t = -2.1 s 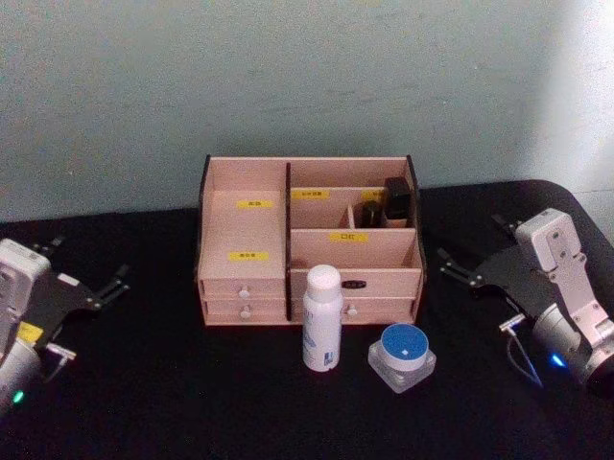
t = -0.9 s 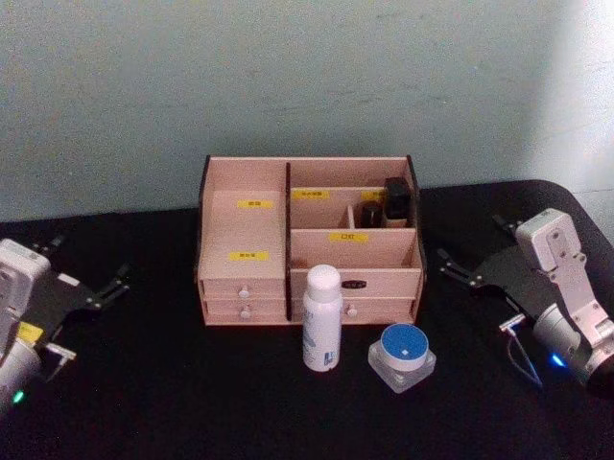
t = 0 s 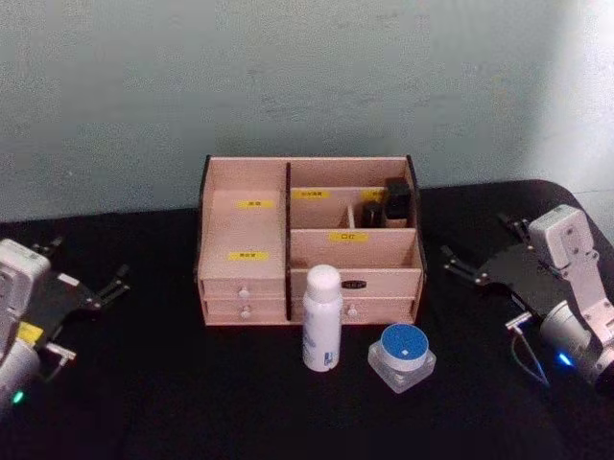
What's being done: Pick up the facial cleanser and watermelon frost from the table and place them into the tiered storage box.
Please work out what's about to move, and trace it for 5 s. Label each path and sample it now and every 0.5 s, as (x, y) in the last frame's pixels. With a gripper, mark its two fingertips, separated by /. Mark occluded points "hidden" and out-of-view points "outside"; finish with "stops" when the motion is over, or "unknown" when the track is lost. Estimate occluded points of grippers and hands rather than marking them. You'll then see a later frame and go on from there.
robot's right gripper: (448, 250)/(500, 218) (435, 260)/(485, 220) (388, 322)/(427, 268) (351, 343)/(384, 289) (331, 337)/(364, 287) (312, 331)/(345, 283) (305, 324)/(339, 278) (300, 325)/(333, 279) (299, 326)/(332, 280) (301, 323)/(332, 281) (306, 315)/(326, 288)

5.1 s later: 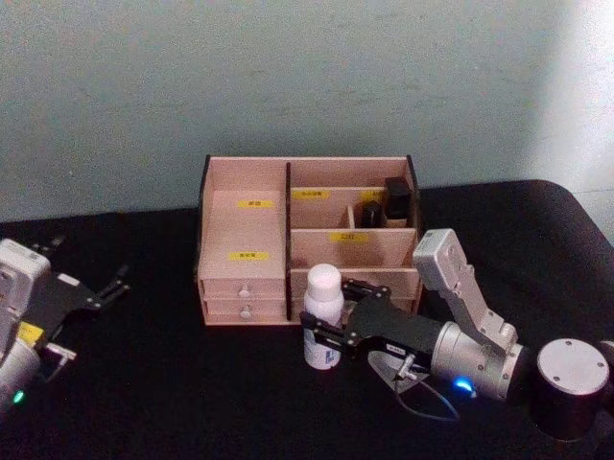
white spray bottle: (323, 316) (323, 286) (323, 255) (327, 180) (328, 167) (327, 174) (327, 187) (328, 198) stops
robot's right gripper: (306, 315)/(326, 288) (306, 316)/(325, 288) (308, 261)/(328, 233) (312, 169)/(338, 147) (311, 161)/(337, 140) (310, 166)/(335, 146) (309, 182)/(334, 163) (311, 194)/(335, 176) (311, 195)/(335, 176) (308, 198)/(339, 174) (304, 201)/(345, 169)

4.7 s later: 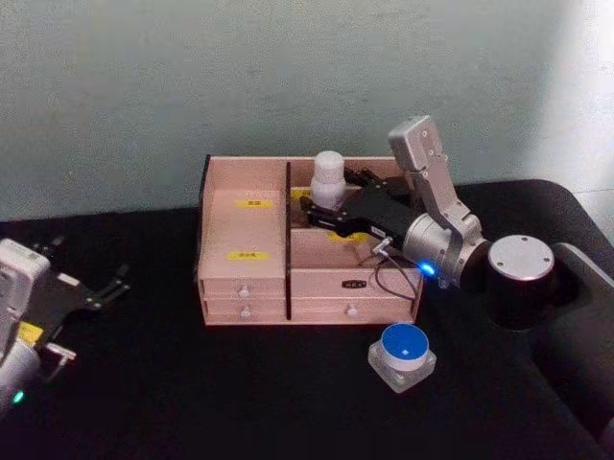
robot's right gripper: (305, 201)/(343, 171) (310, 193)/(352, 160) (346, 220)/(388, 182) (384, 294)/(421, 249) (396, 342)/(429, 298) (391, 359)/(423, 314) (389, 364)/(421, 321) (386, 365)/(418, 323) stops

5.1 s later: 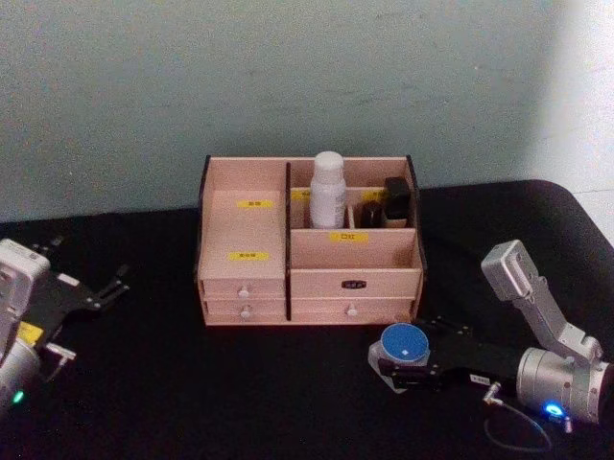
clear cream jar with blue lid: (402, 357) (402, 357) (400, 358) (399, 357) (398, 354) (397, 350) (375, 328) (342, 290) (301, 255) (270, 238) (251, 229)
robot's right gripper: (383, 364)/(415, 325) (384, 364)/(415, 325) (384, 362)/(414, 326) (387, 358)/(410, 329) (387, 358)/(410, 329) (387, 352)/(410, 323) (369, 337)/(390, 305) (330, 289)/(351, 254) (285, 256)/(308, 222) (252, 240)/(274, 208) (236, 229)/(260, 199)

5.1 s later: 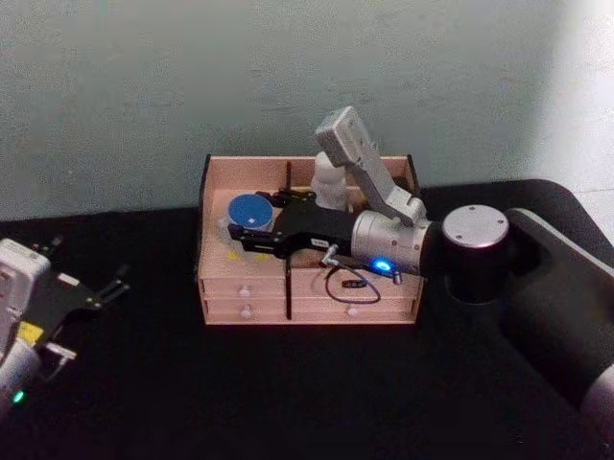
robot's right gripper: (234, 228)/(258, 198) (233, 221)/(258, 193) (234, 219)/(259, 192) (232, 221)/(260, 191) (230, 225)/(264, 188) (249, 229)/(282, 186) (351, 259)/(382, 217) (479, 176)/(536, 156) (465, 209)/(520, 190) (464, 215)/(519, 197) (463, 215)/(518, 196)

